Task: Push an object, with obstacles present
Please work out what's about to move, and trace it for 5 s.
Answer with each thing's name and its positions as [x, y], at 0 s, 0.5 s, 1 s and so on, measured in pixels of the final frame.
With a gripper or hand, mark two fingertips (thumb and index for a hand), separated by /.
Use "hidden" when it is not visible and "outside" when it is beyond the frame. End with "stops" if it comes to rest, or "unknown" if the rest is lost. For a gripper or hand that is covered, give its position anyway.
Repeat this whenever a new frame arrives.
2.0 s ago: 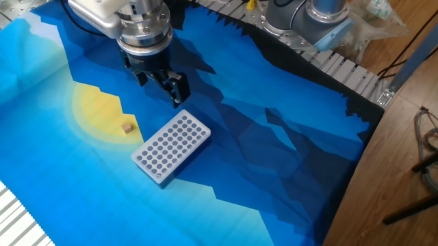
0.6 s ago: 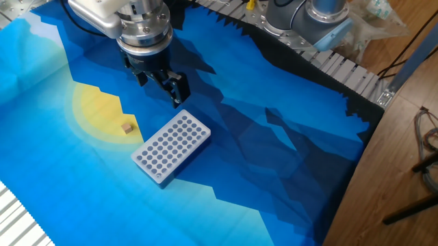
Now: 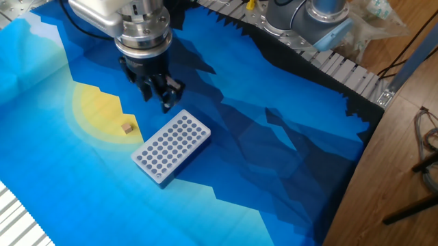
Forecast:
gripper: [158, 103]/[157, 102] [154, 105]/[154, 105] [156, 104]/[156, 104] [156, 103]/[156, 103] [161, 96]/[161, 96] [158, 92]/[158, 92] [138, 88]/[137, 88] [125, 87]/[125, 86] [127, 82]/[126, 82] [123, 93]/[123, 93] [122, 117]/[121, 117]

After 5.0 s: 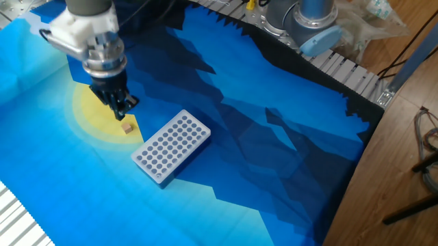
small wooden cube: [127, 128] [127, 128] [127, 128] [127, 128] [122, 133] [115, 141] [109, 149] [109, 149] [109, 149] [117, 156] [125, 168]
gripper: [122, 117]/[121, 117] [122, 120]/[122, 120] [128, 118]/[128, 118] [132, 119]/[132, 119] [128, 128]/[127, 128] [121, 136]/[121, 135] [114, 140]/[113, 140] [102, 136]/[101, 136] [106, 144]/[106, 144] [115, 152]/[115, 152] [122, 164]/[122, 164]

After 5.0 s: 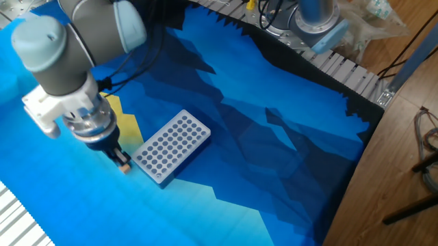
small wooden cube: [125, 168] [133, 179] [139, 189] [143, 195] [148, 198] stops
white test tube rack: [171, 148] [171, 148] [165, 143] [152, 134] [144, 127] [144, 127] [144, 127] [144, 127] [144, 127] [144, 127] [140, 124]
hand: outside outside [177, 159]/[166, 140] [165, 148]/[152, 132] [178, 143]/[170, 124] [255, 190]/[244, 178] [257, 187]/[249, 178] [257, 187]/[249, 178] [257, 187]/[249, 178] [257, 187]/[248, 178] [186, 130]/[188, 116]
gripper: [122, 164]/[122, 164] [129, 173]/[128, 173] [134, 182]/[134, 182] [142, 190]/[142, 190] [147, 191]/[147, 191] [138, 184]/[138, 184] [128, 184]/[128, 184] [121, 183]/[121, 183] [121, 181]/[121, 181] [123, 196]/[123, 195] [132, 207]/[131, 207]

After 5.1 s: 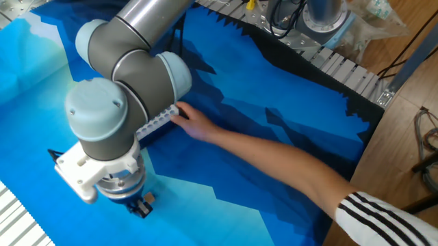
small wooden cube: [149, 197] hidden hidden hidden hidden [170, 178] [170, 178] [170, 178] [170, 178] [170, 178] [179, 179]
white test tube rack: [140, 123] [133, 129] [127, 135] [120, 141] stops
hand: [172, 118]/[176, 104] [170, 121]/[171, 108] [167, 124]/[166, 113] [165, 126]/[162, 118] [200, 151]/[193, 142] [243, 181]/[233, 172] [244, 176]/[235, 172] [244, 176]/[235, 172] [244, 176]/[235, 172] [192, 188]/[182, 169] [174, 186]/[175, 180]
gripper: [133, 208]/[133, 208] [145, 204]/[145, 204] [155, 195]/[154, 194] [164, 185]/[163, 184] [151, 172]/[151, 172] [133, 160]/[133, 160] [111, 141]/[111, 141] [102, 138]/[102, 137] [98, 150]/[98, 149] [99, 154]/[98, 154] [102, 147]/[102, 147]

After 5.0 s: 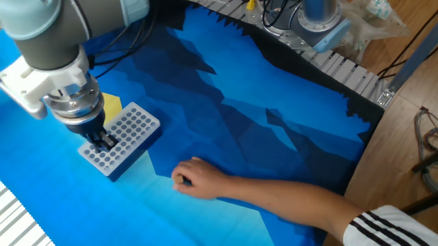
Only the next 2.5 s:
hand: [174, 186]/[175, 180] [179, 190]/[175, 173] [200, 187]/[194, 167] [214, 177]/[208, 163] [217, 172]/[211, 161] [217, 171]/[211, 161]
gripper: [102, 148]/[101, 148] [103, 146]/[102, 146] [101, 155]/[100, 154] [98, 154]/[98, 154] [105, 121]/[105, 121] [109, 104]/[108, 104]

